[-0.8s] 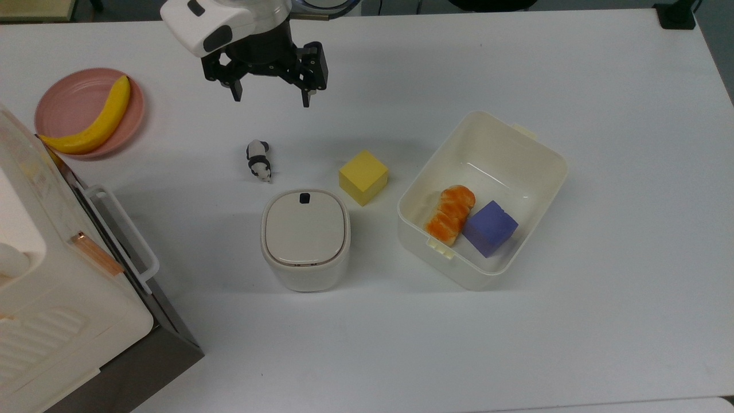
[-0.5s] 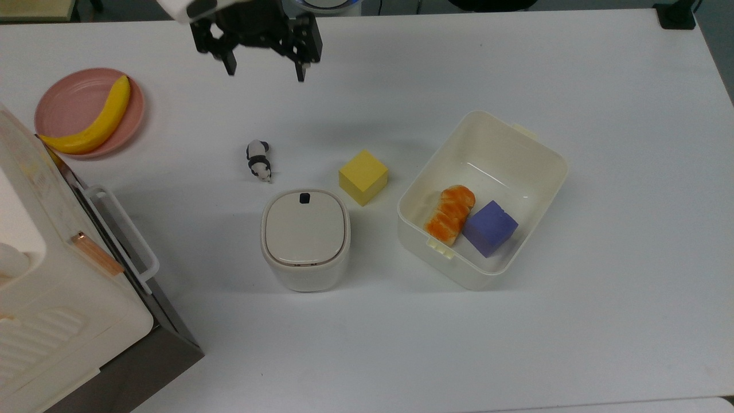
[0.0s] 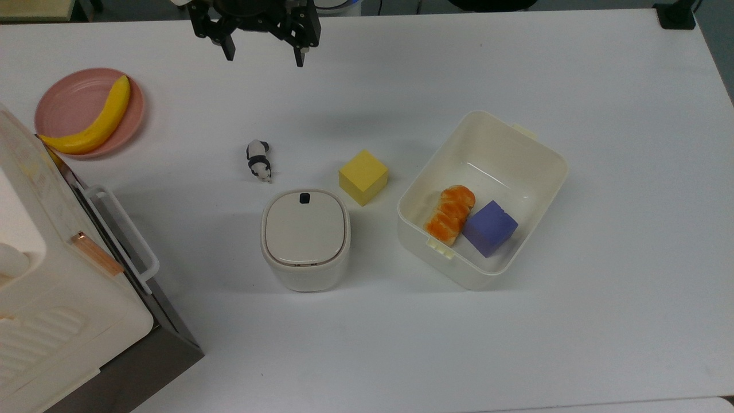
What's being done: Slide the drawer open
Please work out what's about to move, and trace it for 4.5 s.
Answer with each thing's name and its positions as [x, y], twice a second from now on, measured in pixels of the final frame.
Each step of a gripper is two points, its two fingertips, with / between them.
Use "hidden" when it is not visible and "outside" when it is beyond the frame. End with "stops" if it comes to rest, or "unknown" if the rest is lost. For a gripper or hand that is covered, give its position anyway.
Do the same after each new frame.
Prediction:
wooden drawer with white handle: [65, 270] [65, 270] [65, 270] [65, 270] [69, 267] [78, 262] [118, 239] [145, 223] [151, 219] [151, 219]
gripper: [234, 56]/[298, 62] [197, 57]/[262, 54] [74, 111]/[142, 110] [67, 162]/[131, 162] [106, 200]/[162, 194] [130, 213]/[182, 204] [178, 204]/[225, 191] [220, 180]/[265, 165] [246, 124]/[305, 111] [266, 88]/[326, 98]

